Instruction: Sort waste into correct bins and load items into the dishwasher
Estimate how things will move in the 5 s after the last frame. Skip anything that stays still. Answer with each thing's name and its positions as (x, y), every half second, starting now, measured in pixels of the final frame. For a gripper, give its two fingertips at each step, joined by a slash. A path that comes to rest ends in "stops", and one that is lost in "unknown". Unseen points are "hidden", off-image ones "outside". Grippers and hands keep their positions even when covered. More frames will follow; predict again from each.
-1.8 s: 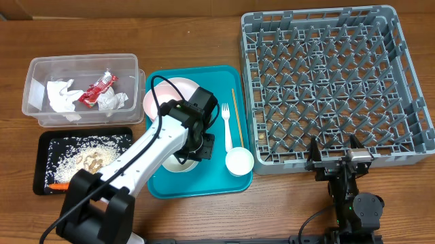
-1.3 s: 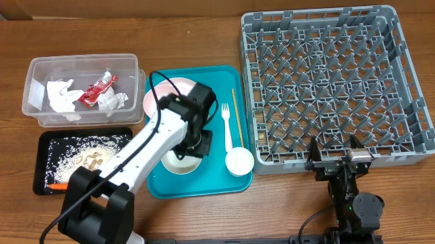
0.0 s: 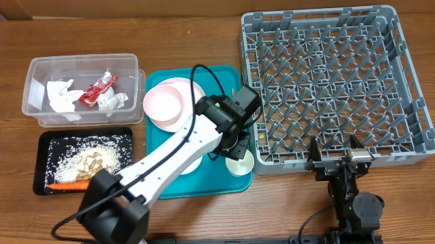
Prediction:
white cup: (239, 161) (224, 136) (208, 110) (198, 103) (209, 89) (214, 86) (233, 95) (245, 103) (249, 107) stops
robot's left gripper: (224, 150)/(234, 153) (225, 158)/(226, 158) (199, 111)/(199, 111) (180, 107)/(180, 107) (199, 85)/(200, 85) (205, 85)/(205, 85) (228, 90)/(228, 90) (245, 102)/(245, 102) (249, 105)/(249, 105) stops
robot's right gripper: (312, 137)/(349, 135) (312, 137)/(349, 135) (309, 138)/(345, 134) (297, 142)/(320, 141) (294, 140)/(317, 134) (278, 138)/(287, 124) (271, 136)/(272, 121) (263, 136)/(261, 115) (257, 132)/(256, 108) (257, 127)/(257, 102) (257, 122)/(257, 103)

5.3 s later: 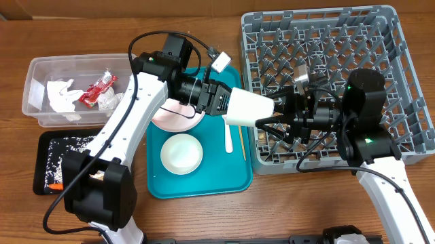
white cup: (249, 108) (260, 98) (270, 88) (328, 90) (339, 116) (339, 118) (338, 119) (337, 119) (333, 121) (330, 123) (330, 126)
robot's left gripper: (249, 106)/(249, 107) (233, 96)/(233, 97) (213, 96)/(216, 96) (209, 103)/(213, 103) (203, 110)/(209, 109) stops
robot's right gripper: (257, 122)/(257, 103) (256, 118)/(258, 99) (271, 95)/(283, 92) (325, 95)/(347, 101) (331, 111)/(352, 118) (330, 114)/(350, 122) (329, 114)/(350, 122) (329, 113)/(349, 120) (321, 117)/(342, 124) (321, 118)/(342, 124) (316, 116)/(347, 126)

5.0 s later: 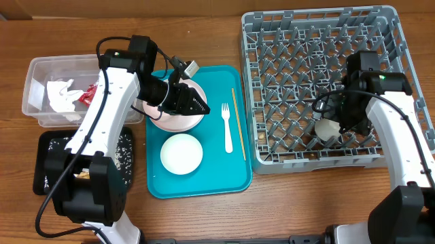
white bowl: (181, 154) (181, 154) (181, 154) (181, 154) (181, 154) (184, 154) (193, 144) (213, 111) (223, 105) stops
robot's left gripper: (202, 112)/(209, 111) (197, 113)/(205, 112) (148, 129)/(164, 127) (148, 156)/(172, 153) (158, 160)/(171, 158) (166, 163)/(168, 162) (166, 140)/(167, 140) (193, 106)/(193, 106) (204, 107)/(204, 107) (204, 107)/(204, 107) (203, 100)/(203, 100)
robot's right gripper: (316, 116)/(347, 126) (317, 101)/(352, 113) (286, 108)/(317, 112) (278, 110)/(309, 112) (278, 111)/(309, 113) (278, 110)/(309, 112) (276, 109)/(306, 110) (265, 107)/(290, 106) (255, 104)/(275, 102) (232, 115)/(250, 105) (229, 111)/(246, 100)

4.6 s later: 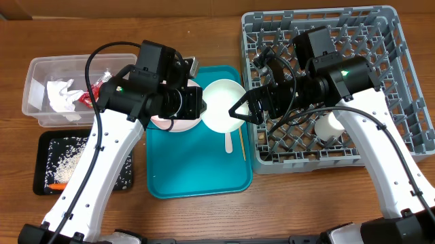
robot's left gripper: (204, 107)/(204, 107) (204, 101)/(204, 101) (204, 102)/(204, 102) (204, 102)/(204, 102) (204, 102)/(204, 102) (203, 102)/(204, 102) (200, 102)/(207, 102) (197, 102)/(210, 101) (197, 101)/(211, 101) (198, 99)/(212, 99) (196, 90)/(210, 92)
robot's right gripper: (232, 114)/(250, 105) (229, 110)/(245, 99) (231, 106)/(243, 98) (231, 106)/(241, 99) (232, 107)/(241, 102) (233, 107)/(241, 102) (233, 105)/(240, 101) (232, 105)/(240, 100) (232, 105)/(240, 100) (233, 105)/(241, 100) (233, 102)/(242, 97)

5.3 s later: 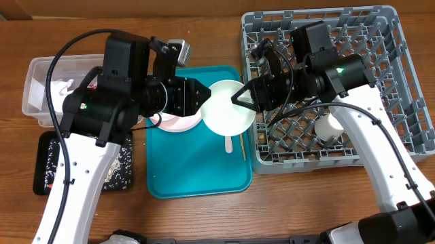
white bowl: (228, 108) (229, 108) (243, 99) (267, 85) (291, 83) (288, 82) (288, 82) (286, 82) (314, 63) (341, 43) (351, 33)
robot's left gripper: (194, 91)/(208, 93) (191, 92)/(206, 94) (190, 93)/(205, 94) (190, 93)/(204, 95) (186, 94)/(201, 96) (180, 98)/(196, 100) (177, 103)/(193, 104) stops
robot's right gripper: (234, 101)/(242, 97) (235, 100)/(242, 96) (245, 94)/(254, 90) (274, 75)/(286, 72) (303, 62)/(318, 60) (305, 68)/(319, 66) (304, 75)/(317, 75) (296, 84)/(307, 84) (308, 73)/(308, 73) (362, 48)/(362, 48) (369, 36)/(369, 36)

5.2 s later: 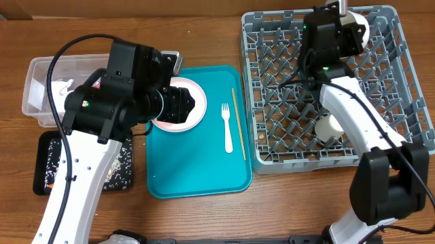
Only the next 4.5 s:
white bowl: (351, 31) (325, 47) (314, 51) (306, 54) (304, 56) (301, 63) (300, 64) (300, 64) hidden hidden
robot's left gripper: (177, 102)/(192, 104) (178, 102)/(193, 104) (178, 102)/(194, 104) (177, 102)/(194, 104) (174, 104)/(191, 106) (172, 105)/(190, 107) (172, 105)/(190, 107) (169, 103)/(187, 104) (168, 114)/(185, 113) (172, 112)/(188, 111)
robot's right gripper: (362, 31)/(362, 31) (331, 39)/(331, 39) (321, 41)/(324, 38) (309, 45)/(325, 32) (304, 43)/(324, 28) (302, 61)/(322, 45) (280, 68)/(303, 55) (277, 52)/(313, 46) (271, 77)/(309, 73) (275, 98)/(313, 96)

